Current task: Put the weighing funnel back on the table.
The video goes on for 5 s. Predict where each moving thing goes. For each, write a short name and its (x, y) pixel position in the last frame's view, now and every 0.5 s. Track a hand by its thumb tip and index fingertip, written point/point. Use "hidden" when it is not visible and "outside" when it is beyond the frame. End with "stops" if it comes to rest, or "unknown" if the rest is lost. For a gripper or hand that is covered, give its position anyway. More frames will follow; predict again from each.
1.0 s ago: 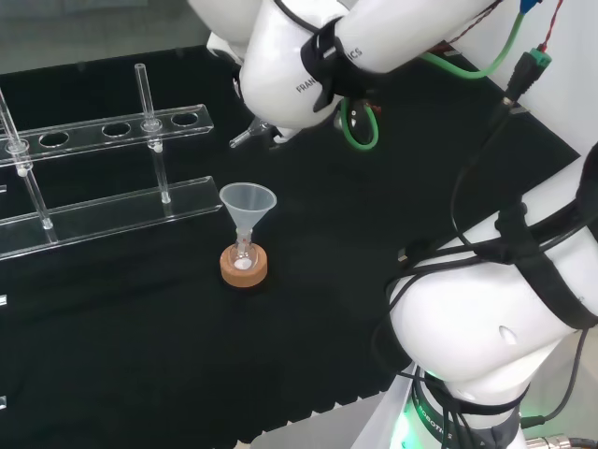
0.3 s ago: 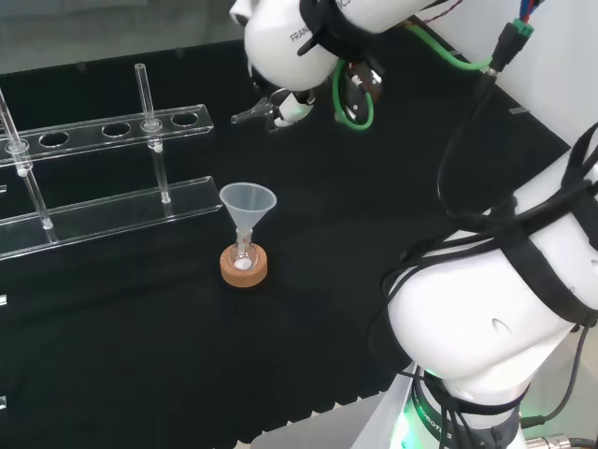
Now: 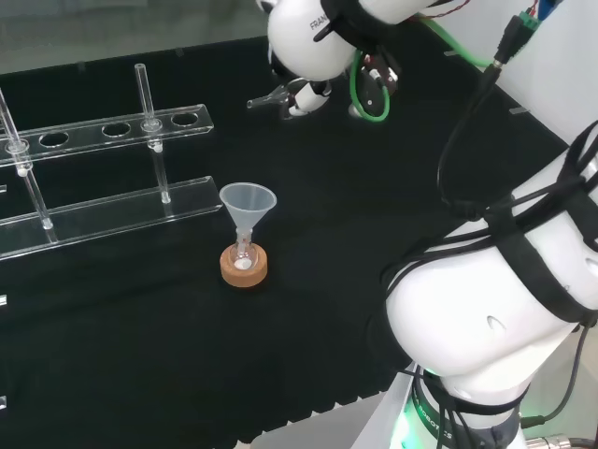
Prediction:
glass weighing funnel: (278, 94) (294, 101) (304, 107) (317, 109) (325, 119) (336, 129) (337, 139) (338, 150) (339, 155) (340, 158) (340, 160)
robot hand: (287, 114)/(281, 83) (301, 120)/(296, 91) (309, 124)/(306, 96) (320, 126)/(319, 99) (330, 134)/(327, 109) (339, 141)/(339, 118) (341, 152)/(340, 128) (342, 163)/(341, 138) (342, 167)/(341, 143) stops

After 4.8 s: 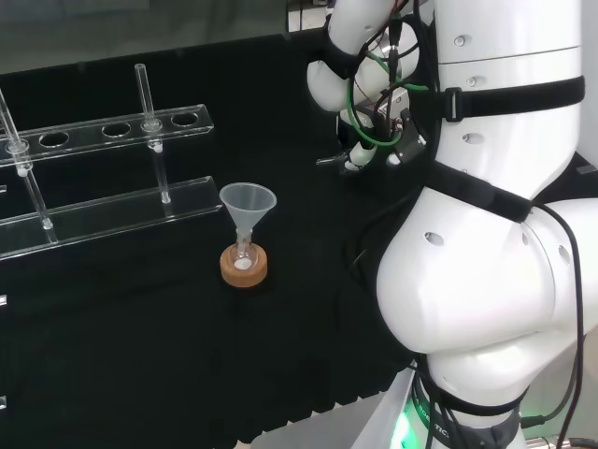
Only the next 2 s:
robot hand: (345, 171)/(343, 147) (339, 173)/(337, 144) (333, 175)/(332, 142) (327, 166)/(327, 129) (320, 154)/(321, 114)

